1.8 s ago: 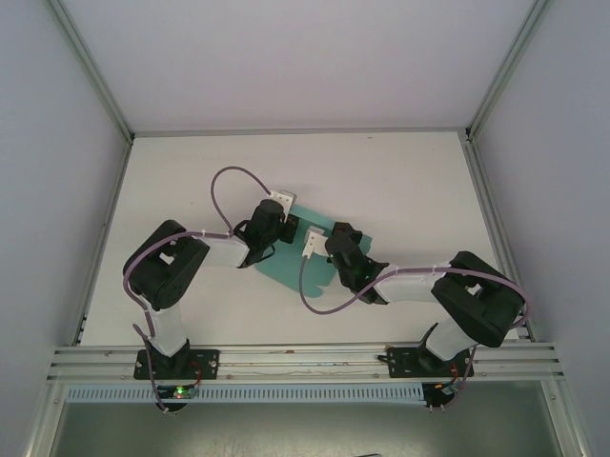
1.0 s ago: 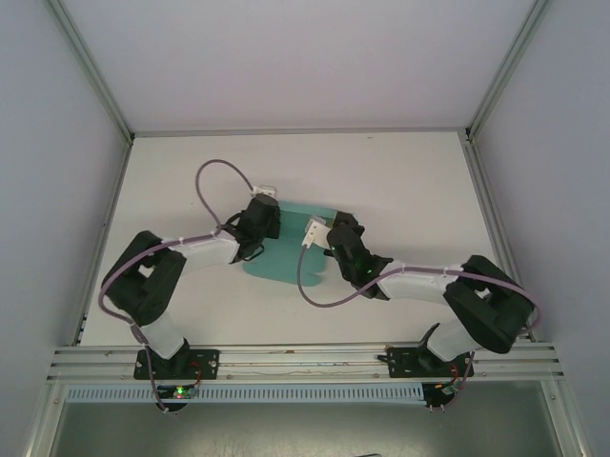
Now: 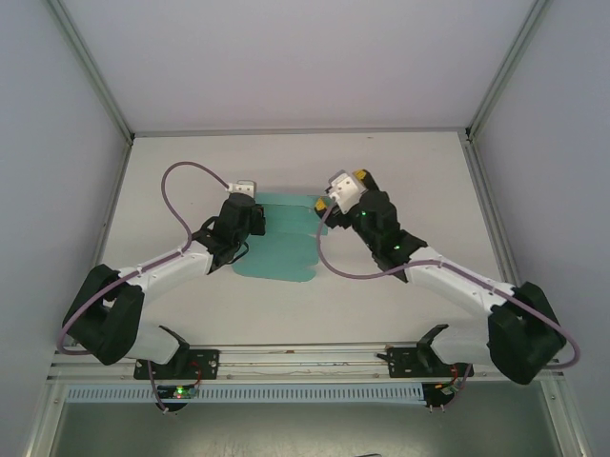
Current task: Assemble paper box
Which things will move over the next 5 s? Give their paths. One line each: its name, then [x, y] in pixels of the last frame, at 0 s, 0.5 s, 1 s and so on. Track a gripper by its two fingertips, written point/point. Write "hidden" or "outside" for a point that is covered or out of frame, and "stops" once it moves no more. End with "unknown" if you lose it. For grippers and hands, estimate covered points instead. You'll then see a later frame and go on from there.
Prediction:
robot's right gripper: [321, 198]/[351, 175] [300, 194]/[332, 178] [326, 202]/[363, 193] [346, 226]/[379, 222] [325, 215]/[358, 207] [326, 217]/[356, 199] [330, 212]/[357, 192] [325, 210]/[348, 191] [334, 216]/[362, 198] [377, 204]/[414, 197] [341, 223]/[365, 210]

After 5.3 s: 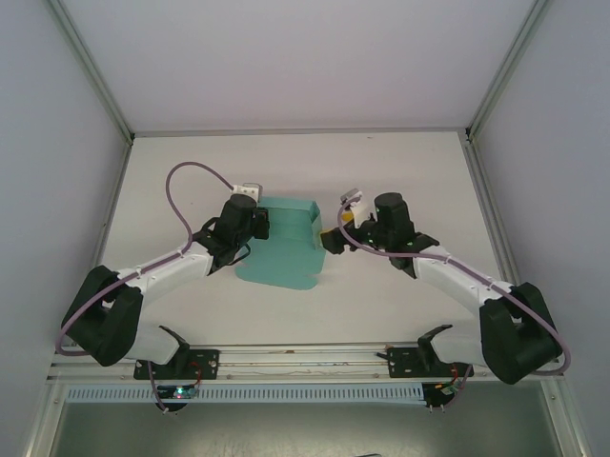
teal paper box: [282, 243] [283, 238] [285, 236] [288, 233] [291, 233] [294, 235] [297, 234] [302, 228] [307, 222] [301, 224] [298, 226]
robot's left gripper: [265, 211]/[267, 211] [263, 211]/[265, 211] [264, 208]/[266, 208] [266, 208]/[267, 208] [263, 206]/[265, 206] [269, 211]/[270, 211] [270, 210]/[271, 210] [271, 202]/[273, 202] [276, 202]/[278, 202] [271, 205]/[273, 205] [272, 205]/[274, 205]
robot's right gripper: [320, 233]/[340, 217] [304, 229]/[321, 214] [300, 218]/[318, 205] [309, 199]/[312, 198] [307, 197]/[314, 194] [314, 209]/[327, 202] [316, 212]/[326, 206] [323, 189]/[326, 188] [330, 189]/[333, 189] [317, 196]/[335, 189] [312, 199]/[335, 187]

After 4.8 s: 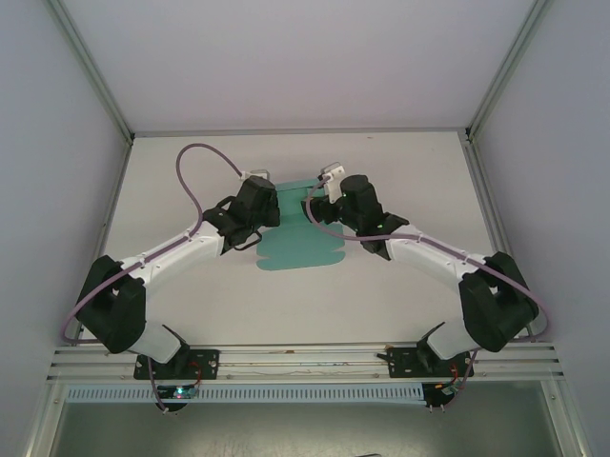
teal paper box: [298, 226] [298, 227] [298, 229] [298, 231] [298, 231] [300, 228] [301, 226] [306, 224] [311, 222] [307, 229] [301, 239]
robot's left gripper: [271, 205]/[273, 205] [271, 205]/[273, 205] [271, 206]/[272, 206] [272, 208]/[274, 208] [273, 208]/[275, 208] [269, 206]/[271, 206] [270, 206]/[272, 206] [274, 205]/[276, 205] [282, 204]/[284, 205] [274, 205]/[275, 205] [286, 209]/[287, 209]
robot's right gripper: [307, 197]/[332, 184] [320, 207]/[342, 195] [318, 211]/[343, 193] [348, 209]/[367, 200] [322, 212]/[331, 205] [321, 197]/[324, 197] [320, 195]/[324, 195] [328, 192]/[329, 192] [335, 191]/[337, 191] [311, 191]/[331, 186] [337, 185]/[370, 181]

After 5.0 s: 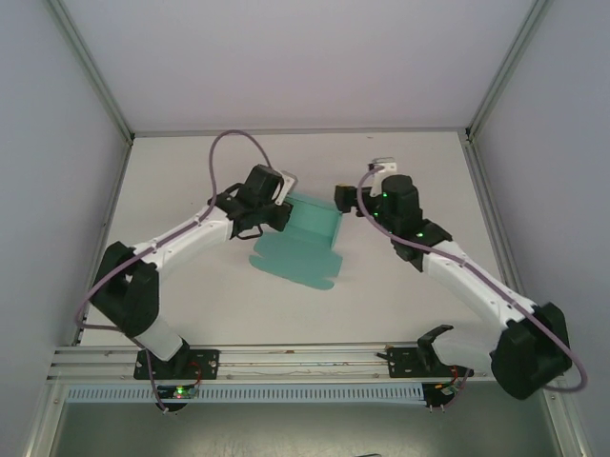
teal paper box: [300, 240] [292, 260] [291, 254] [290, 254] [290, 254] [290, 254] [294, 239] [298, 220] [299, 225] stops
robot's left gripper: [288, 210]/[289, 211] [296, 239]/[297, 241] [292, 237]/[292, 239] [304, 225]/[307, 245] [283, 180]/[307, 208] [198, 214]/[233, 209] [200, 220]/[234, 214] [202, 220]/[235, 213] [237, 210]/[265, 215] [265, 196]/[279, 211] [269, 203]/[273, 212]
robot's right gripper: [342, 185]/[375, 182] [372, 208]/[406, 211] [375, 212]/[407, 216] [373, 213]/[405, 216] [359, 219]/[389, 212] [294, 232]/[305, 212] [299, 230]/[300, 228] [321, 236]/[323, 236] [310, 230]/[333, 227] [328, 207]/[353, 186] [323, 211]/[331, 196]

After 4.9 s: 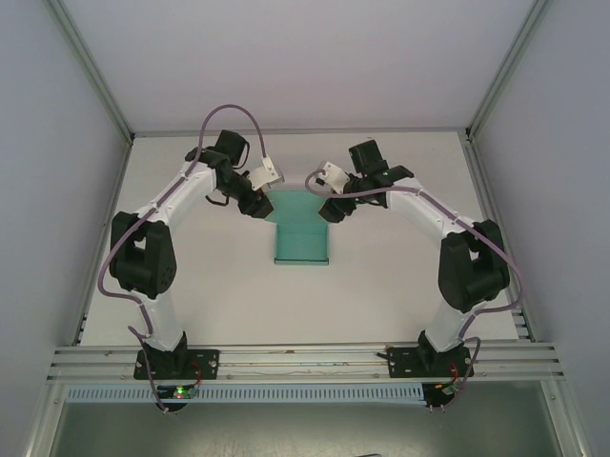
teal paper box: [302, 227] [302, 229] [303, 215] [305, 200] [303, 196] [299, 198] [304, 204] [303, 215] [300, 220] [297, 225] [295, 229]
robot's left gripper: [269, 201]/[274, 211] [269, 207]/[270, 210] [272, 204]/[272, 204] [273, 170]/[273, 170] [276, 181]/[276, 181] [283, 182]/[283, 182] [284, 194]/[284, 194] [282, 208]/[282, 208] [280, 228]/[284, 228] [247, 221]/[280, 223] [249, 202]/[280, 196]
robot's right gripper: [321, 209]/[331, 190] [330, 212]/[332, 208] [331, 204]/[332, 204] [327, 178]/[327, 178] [321, 179]/[321, 179] [321, 184]/[322, 184] [325, 187]/[326, 188] [325, 202]/[326, 202] [320, 213]/[321, 213] stops

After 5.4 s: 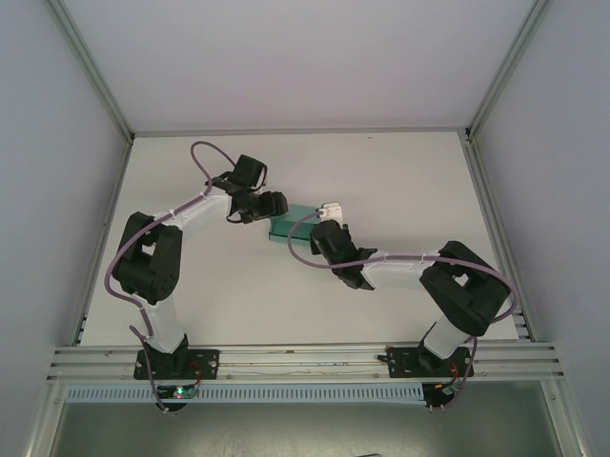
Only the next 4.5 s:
teal paper box: [295, 225] [298, 225] [300, 225] [300, 225] [298, 222] [296, 224] [321, 213] [324, 221] [326, 225] [325, 228]
robot's left gripper: [266, 215]/[286, 209] [268, 221]/[287, 217] [277, 221]/[290, 218] [278, 220]/[282, 218] [276, 221]/[280, 218] [267, 217]/[283, 210] [298, 202]/[316, 235] [301, 214]/[304, 250] [305, 218]/[307, 236] [301, 223]/[302, 237]
robot's right gripper: [319, 225]/[321, 225] [316, 255]/[339, 246] [322, 236]/[352, 231] [319, 221]/[344, 227] [306, 213]/[323, 221] [313, 209]/[318, 214] [334, 202]/[337, 211] [338, 212]/[340, 223] [341, 218]/[344, 231] [354, 202]/[368, 225]

